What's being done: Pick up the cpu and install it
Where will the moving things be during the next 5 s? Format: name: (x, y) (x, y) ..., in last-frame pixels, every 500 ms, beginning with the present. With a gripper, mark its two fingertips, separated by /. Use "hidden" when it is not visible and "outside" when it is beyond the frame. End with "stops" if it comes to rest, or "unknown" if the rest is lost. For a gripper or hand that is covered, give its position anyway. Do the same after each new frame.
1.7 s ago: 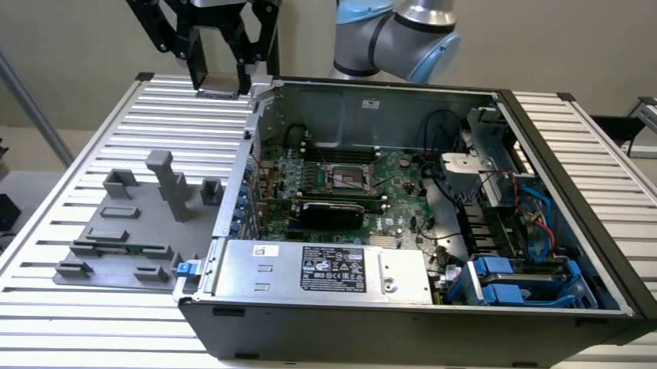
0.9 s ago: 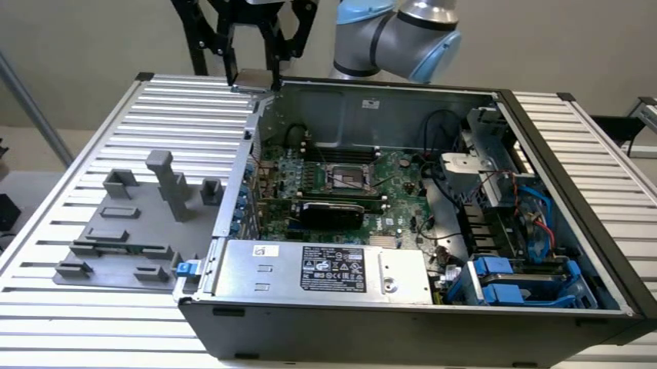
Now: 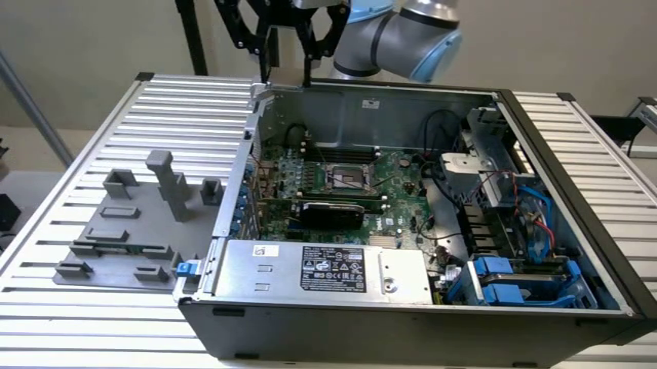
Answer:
silver square CPU: (285, 78) (299, 78) (313, 79) (325, 82) (337, 86) (346, 89) (353, 92) (357, 95) (361, 97) stops
gripper: (307, 87)/(271, 84) (320, 87)/(286, 84) (331, 87)/(298, 84) (343, 88)/(311, 86) (355, 92)/(323, 89) (362, 96)/(331, 94) (367, 99)/(336, 97) (374, 101)/(344, 99) (376, 104)/(346, 103) stops

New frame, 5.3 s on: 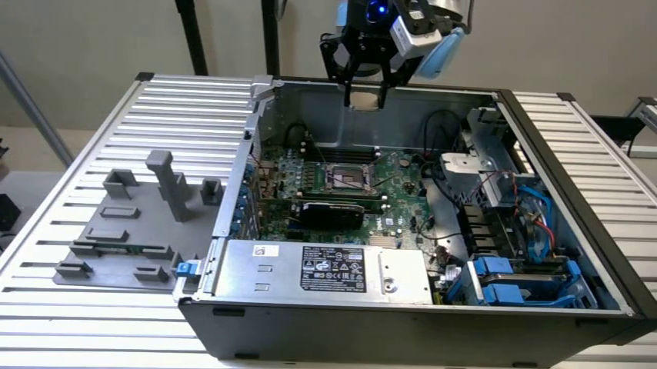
gripper: (378, 107)/(349, 105) (378, 107)/(349, 105) (378, 107)/(349, 105) (378, 108)/(349, 105) (378, 109)/(350, 105) (378, 111)/(350, 106) (378, 113)/(351, 106) (378, 114)/(351, 106) (378, 116)/(352, 107) stops

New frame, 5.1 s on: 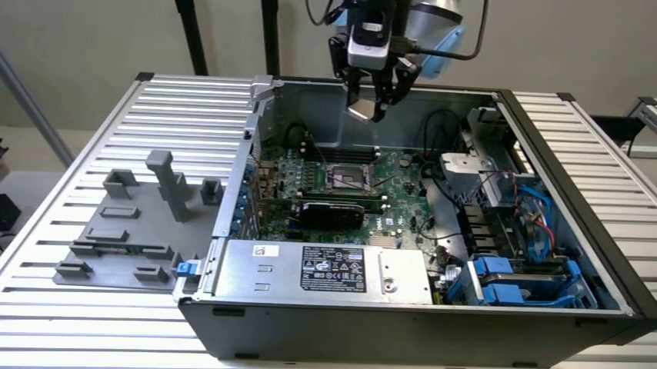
silver square CPU: (363, 110) (363, 111) (363, 113) (363, 115) (363, 117) (363, 119) (363, 121) (363, 123) (363, 124) (363, 126) (359, 129)
gripper: (377, 120)/(354, 108) (376, 122)/(355, 109) (375, 124)/(356, 110) (374, 127)/(357, 112) (372, 129)/(358, 113) (370, 132)/(359, 116) (368, 134)/(360, 117) (367, 136)/(361, 119) (365, 138)/(362, 120) (362, 138)/(360, 121) (355, 140)/(353, 122)

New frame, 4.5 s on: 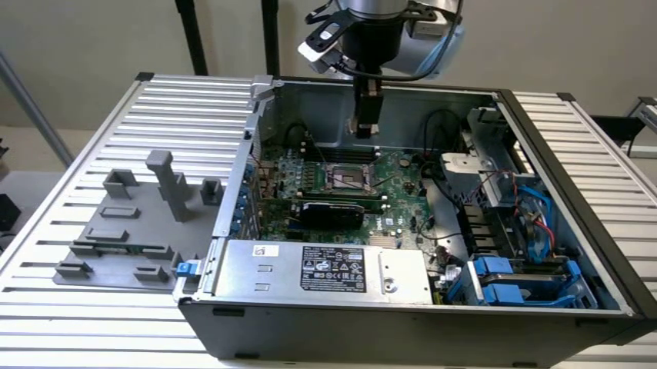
silver square CPU: (363, 126) (359, 129) (354, 133) (354, 136) (355, 141) (354, 146) (354, 150) (353, 154) (353, 158) (352, 162) (352, 165)
gripper: (362, 138)/(360, 121) (355, 140)/(353, 122) (354, 144)/(352, 126) (353, 148)/(352, 131) (355, 152)/(353, 135) (354, 157)/(353, 139) (354, 161)/(352, 143) (353, 165)/(352, 147) (352, 169)/(351, 151) (352, 172)/(351, 155) (351, 176)/(350, 158)

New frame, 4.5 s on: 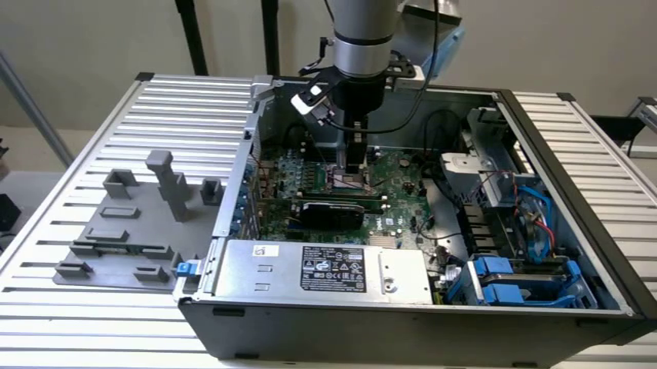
silver square CPU: (352, 162) (352, 165) (351, 167) (350, 170) (350, 172) stops
gripper: (352, 172)/(351, 155) (351, 176)/(350, 158) (351, 179)/(350, 162) (350, 181)/(350, 164) (350, 182)/(349, 165) (349, 184)/(349, 167) stops

